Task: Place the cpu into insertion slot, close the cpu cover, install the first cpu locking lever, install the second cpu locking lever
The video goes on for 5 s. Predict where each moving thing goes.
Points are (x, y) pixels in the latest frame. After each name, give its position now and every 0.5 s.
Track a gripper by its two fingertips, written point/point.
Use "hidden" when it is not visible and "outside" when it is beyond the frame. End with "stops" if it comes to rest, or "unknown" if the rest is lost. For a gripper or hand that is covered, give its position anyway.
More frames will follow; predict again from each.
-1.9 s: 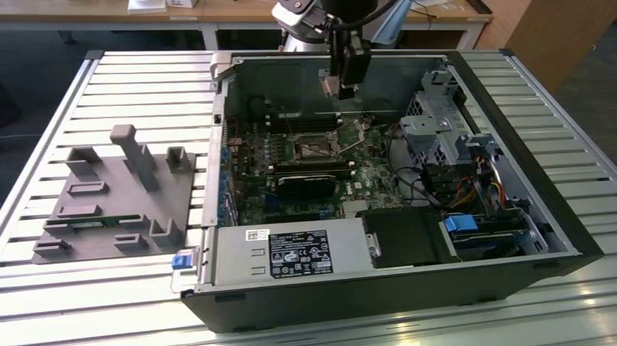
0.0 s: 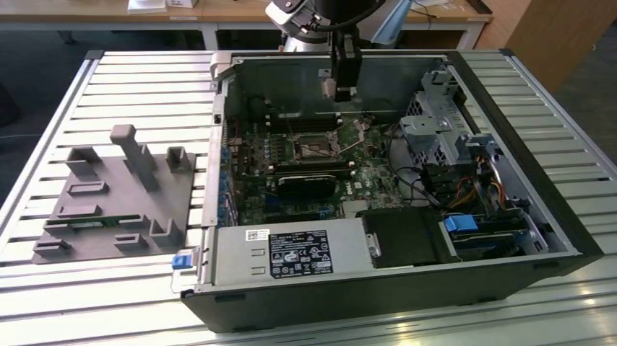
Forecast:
silver CPU with gripping block: (335, 88) (334, 91) (333, 93) (333, 94) (333, 95) (333, 96) (332, 97) (332, 98) stops
gripper: (341, 109)/(338, 90) (340, 110)/(336, 91) (338, 113)/(334, 94) (337, 114)/(333, 95) (337, 115)/(333, 96) (337, 115)/(333, 96) (337, 116)/(333, 97) stops

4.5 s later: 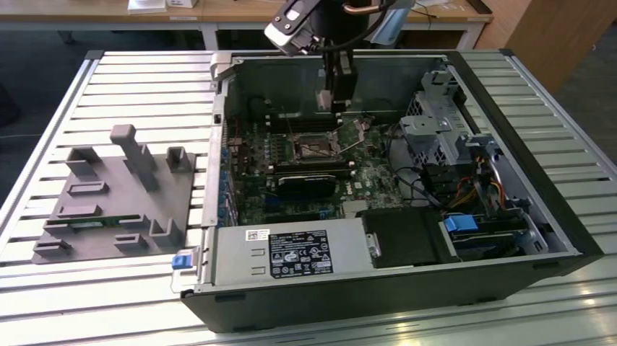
silver CPU with gripping block: (332, 100) (331, 102) (331, 104) (330, 107) (329, 109) (329, 111) (329, 112) (328, 115) stops
gripper: (336, 119)/(332, 100) (336, 121)/(332, 102) (335, 123)/(331, 104) (335, 126)/(330, 107) (334, 128)/(330, 109) (334, 130)/(330, 111) (334, 131)/(330, 112) (333, 133)/(329, 114) stops

